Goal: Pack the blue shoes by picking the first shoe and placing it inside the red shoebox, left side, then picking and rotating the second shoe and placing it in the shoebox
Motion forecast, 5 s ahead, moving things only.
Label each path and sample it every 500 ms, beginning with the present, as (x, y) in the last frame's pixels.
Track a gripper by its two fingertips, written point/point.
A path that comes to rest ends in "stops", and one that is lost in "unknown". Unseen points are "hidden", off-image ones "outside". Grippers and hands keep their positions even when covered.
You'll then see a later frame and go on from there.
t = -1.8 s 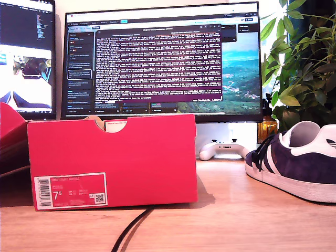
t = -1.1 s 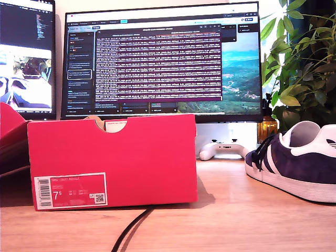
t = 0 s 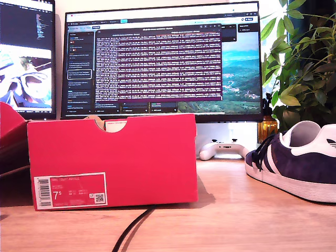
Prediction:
red shoebox: (102, 161) (102, 161) (107, 160) (111, 160) stops
blue sneaker with white stripes: (298, 162) (298, 162) (298, 162) (298, 162) (298, 162) (298, 162) (298, 162) (292, 150) (252, 105) (188, 65) (137, 100)
left gripper: outside (19, 145)/(13, 143) (33, 151)/(29, 148) (44, 155)/(41, 152) (44, 155)/(41, 152) (44, 155)/(41, 152) (44, 155)/(41, 152) (44, 155)/(41, 153) (43, 157)/(41, 154) stops
right gripper: outside outside outside (287, 107)/(331, 109) (280, 136)/(321, 135) (277, 169)/(303, 164) (279, 167)/(289, 164) (268, 153)/(277, 150) (230, 105)/(238, 103) (173, 48)/(181, 50) (124, 81)/(134, 85)

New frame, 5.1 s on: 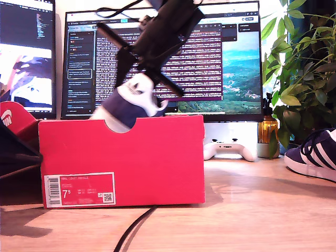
blue sneaker with white stripes: (128, 111) (127, 119) (121, 131) (112, 149) (108, 157) stops
left gripper: (42, 159)/(40, 156) (42, 158)/(40, 156) (42, 158)/(40, 156) (42, 159)/(39, 156) (39, 166)/(37, 163) (33, 180)/(31, 176) (25, 196)/(23, 192) (24, 199)/(22, 195) stops
right gripper: (116, 93)/(126, 97) (111, 98)/(133, 104) (103, 110)/(128, 117) (92, 128)/(115, 134) (90, 119)/(113, 126) (124, 103)/(149, 110) (203, 110)/(227, 112) (243, 79)/(267, 78) (293, 79)/(313, 73) (329, 96)/(335, 87) outside

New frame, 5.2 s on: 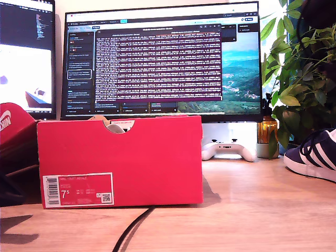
blue sneaker with white stripes: (323, 157) (323, 157) (324, 158) (330, 160) (324, 147) (304, 84) (272, 43) (233, 23) (190, 24) (164, 54) (153, 82)
left gripper: (24, 200)/(22, 195) (21, 204)/(22, 200) (19, 208)/(23, 204) (19, 208)/(23, 204) (19, 208)/(23, 204) (19, 208)/(23, 204) (19, 208)/(23, 204) (19, 208)/(23, 204) (19, 208)/(23, 204) (25, 195)/(26, 191) (35, 170)/(33, 165)
right gripper: outside outside outside outside outside outside outside outside (197, 24)/(201, 25) (184, 39)/(188, 40) (173, 64)/(177, 66)

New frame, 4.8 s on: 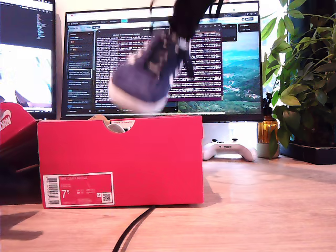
red shoebox: (108, 160) (110, 160) (112, 160) (113, 160) (114, 160) (114, 161) (115, 161) (117, 161) (119, 158) (117, 161) (117, 162)
blue sneaker with white stripes: (108, 158) (109, 158) (110, 158) (111, 158) (112, 158) (113, 158) (115, 158) (116, 158) (118, 156) (116, 159) (115, 160)
blue sneaker with white stripes: (150, 72) (157, 97) (159, 108) (174, 135) (172, 143) (171, 150) hidden hidden hidden hidden hidden
left gripper: (30, 181)/(29, 177) (41, 153)/(40, 147) (43, 143)/(41, 139) (44, 142)/(42, 138) (44, 142)/(42, 138) (44, 142)/(42, 138) (45, 142)/(43, 137) (46, 141)/(44, 137) (50, 127)/(48, 123) (26, 167)/(23, 161) outside
right gripper: (171, 54)/(176, 55) (175, 81)/(180, 82) (177, 94)/(182, 96) (176, 124)/(181, 125) (171, 129)/(176, 129) (167, 133)/(172, 134) (168, 119)/(172, 119) (169, 105)/(172, 104) (167, 91)/(170, 91) (188, 93)/(191, 92) (197, 95)/(200, 94)

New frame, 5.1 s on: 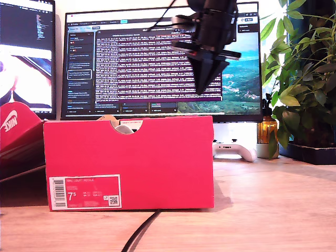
right gripper: (198, 95)/(201, 94) (207, 50)/(210, 49) (222, 13)/(225, 13) outside outside outside outside outside outside outside outside

